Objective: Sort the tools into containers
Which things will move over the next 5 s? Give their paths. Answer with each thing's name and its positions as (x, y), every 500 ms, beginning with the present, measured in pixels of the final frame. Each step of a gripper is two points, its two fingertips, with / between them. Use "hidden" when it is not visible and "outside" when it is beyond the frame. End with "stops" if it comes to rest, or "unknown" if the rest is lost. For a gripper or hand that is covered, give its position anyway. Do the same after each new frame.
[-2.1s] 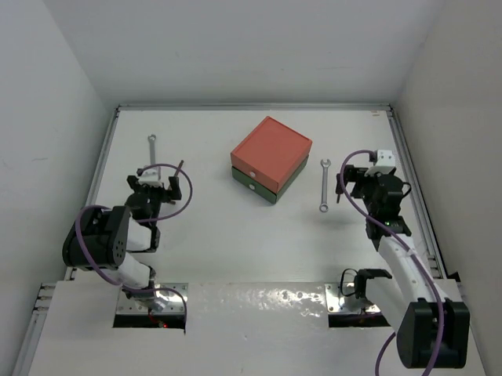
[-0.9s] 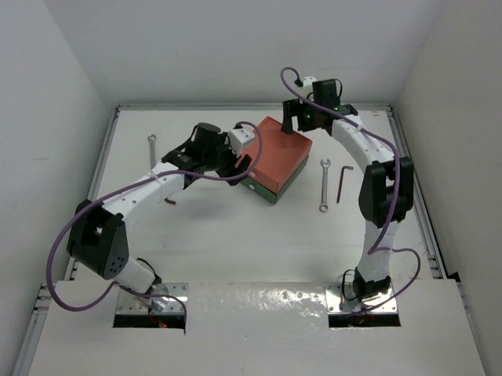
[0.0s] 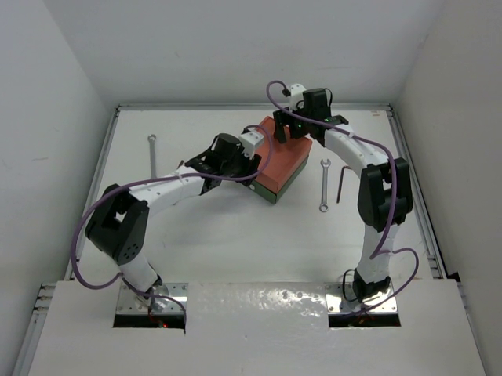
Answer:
red drawer: (270, 157) (270, 155) (271, 154) (270, 155) (270, 155) (263, 164) (250, 179) stops
large brown hex key: (173, 183) (173, 183) (173, 183) (173, 183) (173, 183) (173, 183) (173, 183) (173, 183) (173, 183) (175, 184) (179, 155)
robot's left gripper: (246, 168)/(257, 176) (254, 168)/(256, 169) (247, 169)/(257, 177) (249, 171)/(258, 178) (252, 172)/(256, 175) (240, 182)/(244, 186) (232, 196)/(240, 206) (164, 117)/(189, 122) (163, 181)/(180, 185) (175, 184)/(177, 185) (177, 158)/(179, 158)

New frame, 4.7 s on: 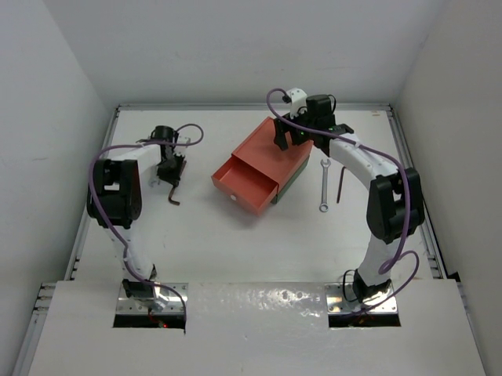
large brown hex key: (177, 184) (188, 143) (220, 152) (247, 161) (248, 168) (247, 177) (248, 181) stops
robot's left gripper: (176, 184)/(178, 184) (199, 122)/(202, 123) (244, 135)/(245, 138) (245, 161)/(246, 164) (245, 165)/(245, 168) (245, 165)/(245, 174) (251, 142)/(254, 154) (232, 111)/(242, 120) (214, 113)/(226, 121) (226, 117)/(243, 127) (246, 129)/(262, 138)
robot's right gripper: (275, 141)/(294, 130) (275, 140)/(295, 131) (275, 139)/(296, 130) (277, 136)/(298, 131) (277, 137)/(298, 131) (277, 137)/(298, 131) (278, 137)/(300, 131) (345, 117)/(357, 119) (328, 175)/(340, 177) (335, 168)/(349, 170) (337, 182)/(346, 183)

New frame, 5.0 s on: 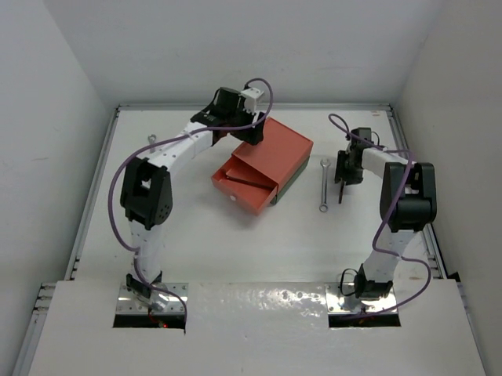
red drawer: (250, 179) (250, 179) (250, 179) (250, 179) (250, 180) (249, 180) (249, 180) (250, 180) (255, 174) (269, 158) (273, 154)
small brown hex key: (344, 183) (340, 182) (318, 166) (264, 167) (252, 185) (247, 192) (247, 193) (247, 193) (251, 189) hidden hidden
robot's left gripper: (246, 129)/(262, 138) (247, 133)/(261, 140) (247, 133)/(261, 140) (248, 133)/(262, 139) (248, 133)/(262, 139) (248, 130)/(263, 137) (238, 76)/(254, 89) (223, 194)/(223, 198) (233, 199)/(234, 203) (248, 161)/(257, 181) (242, 183)/(251, 195)
robot's right gripper: (337, 182)/(346, 183) (339, 183)/(340, 183) (343, 164)/(344, 164) (257, 165)/(257, 164) (245, 180)/(248, 173) (242, 169)/(249, 157) (278, 129)/(288, 126) (288, 134)/(289, 134) stops

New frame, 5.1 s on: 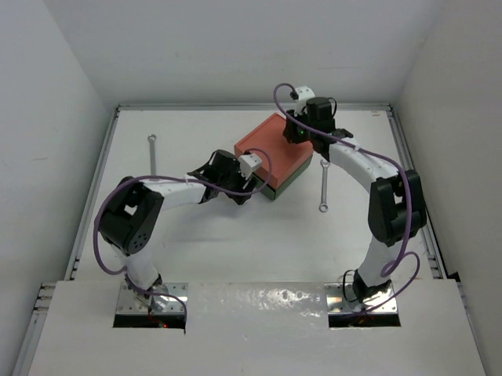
green drawer: (272, 166) (272, 166) (272, 166) (272, 166) (272, 166) (272, 166) (269, 168) (254, 184) (252, 187) stops
robot's left gripper: (239, 184)/(251, 197) (242, 179)/(255, 188) (246, 172)/(257, 180) (248, 177)/(258, 185) (249, 179)/(257, 185) (252, 178)/(257, 183) (250, 183)/(253, 186) (233, 205)/(236, 208) (220, 225)/(221, 227) (246, 170)/(248, 174) (244, 193)/(245, 196)
robot's right gripper: (285, 132)/(290, 131) (290, 120)/(308, 117) (284, 127)/(300, 125) (282, 128)/(296, 126) stops

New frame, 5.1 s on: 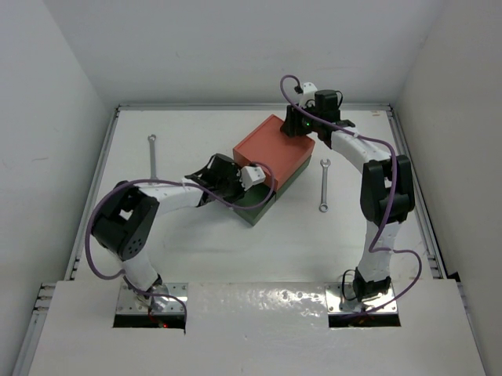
green drawer: (250, 190) (242, 197) stops
silver combination wrench: (153, 161) (153, 161) (153, 161) (153, 161) (153, 161) (153, 161) (162, 171) (168, 167) (194, 164) (241, 171) (243, 190)
robot's left gripper: (243, 196)/(244, 198) (237, 202)/(238, 204) (191, 106)/(213, 111) (139, 154)/(161, 151) (147, 152)/(162, 151) (154, 153)/(157, 153) (167, 164)/(170, 165) (169, 155)/(173, 156) (195, 147)/(198, 149) (253, 166)/(253, 170) (252, 188)/(252, 192)
robot's right gripper: (282, 129)/(293, 126) (282, 129)/(293, 126) (282, 130)/(295, 126) (283, 133)/(299, 128) (284, 135)/(301, 129) stops

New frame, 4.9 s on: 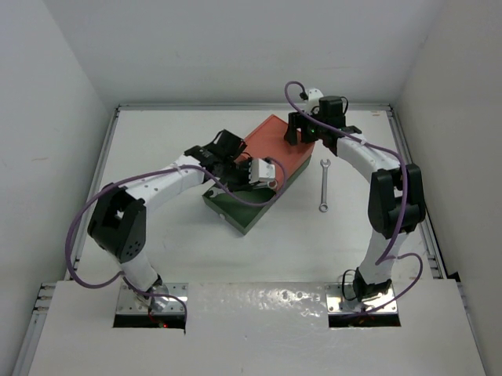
silver combination wrench: (243, 189) (242, 193) (245, 198) (245, 198) (245, 198) (245, 198) (245, 198) (242, 197) (237, 197) (238, 203) (238, 203)
robot's left gripper: (252, 186)/(252, 190) (250, 192)/(250, 196) (252, 179)/(253, 195) (266, 142)/(269, 147) (228, 117)/(242, 125) (239, 123)/(254, 129) (244, 128)/(258, 134) (246, 129)/(259, 135) (249, 131)/(262, 137) (249, 131)/(263, 137) (239, 110)/(254, 118)
robot's right gripper: (286, 136)/(303, 132) (286, 135)/(304, 130) (288, 135)/(306, 130) (297, 123)/(314, 119) (276, 183)/(289, 177) (271, 190)/(281, 188) (272, 196)/(279, 195) (271, 192)/(272, 192) (265, 189)/(267, 188) (252, 185)/(264, 177) (245, 153)/(260, 140)

